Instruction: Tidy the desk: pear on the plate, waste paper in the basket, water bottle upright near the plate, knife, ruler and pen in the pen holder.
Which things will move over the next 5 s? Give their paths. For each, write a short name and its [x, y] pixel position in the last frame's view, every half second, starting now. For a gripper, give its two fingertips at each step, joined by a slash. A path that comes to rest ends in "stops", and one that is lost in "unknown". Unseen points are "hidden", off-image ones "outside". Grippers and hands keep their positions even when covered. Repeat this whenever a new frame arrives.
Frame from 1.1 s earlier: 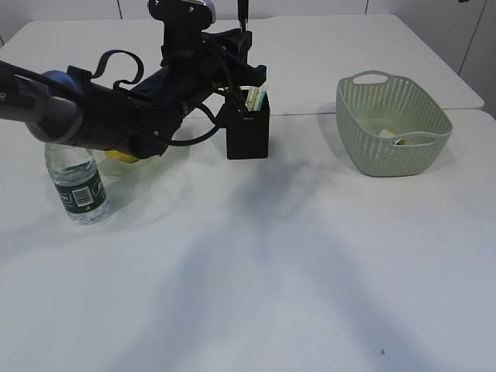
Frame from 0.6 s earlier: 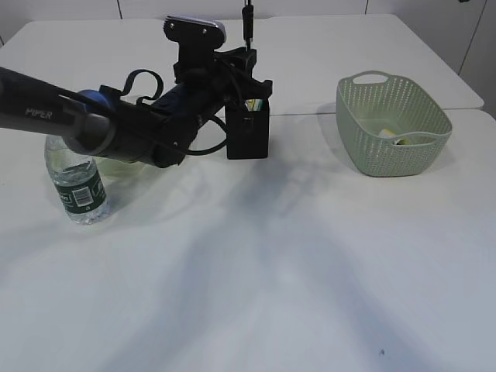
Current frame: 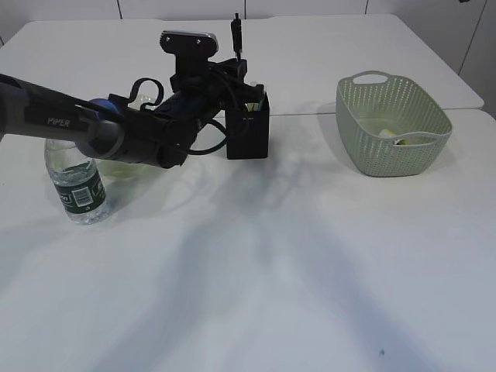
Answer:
black pen: [239, 53] [240, 64] [241, 76] [241, 80] [242, 81] [242, 81] [244, 81] [246, 81] [254, 106] [255, 116] [255, 119]
robot's left gripper: [239, 64]/[243, 65] [239, 78]/[243, 78] [242, 86]/[246, 86] [242, 89]/[246, 89] [242, 89]/[246, 90] [243, 90]/[247, 90] [244, 90]/[248, 90] [245, 90]/[249, 91] [243, 90]/[252, 91] [241, 89]/[254, 91] [226, 65]/[239, 67]

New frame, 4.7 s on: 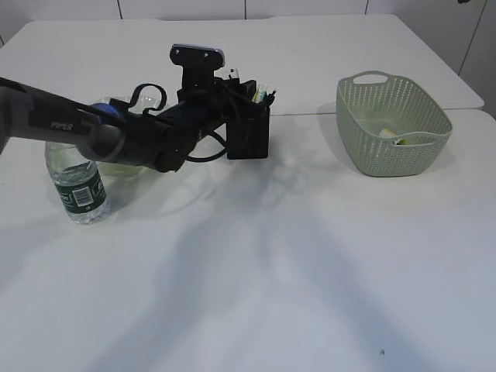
robot's left gripper: [241, 84]/[253, 85] [215, 52]/[228, 54] [193, 22]/[207, 24] outside outside stops

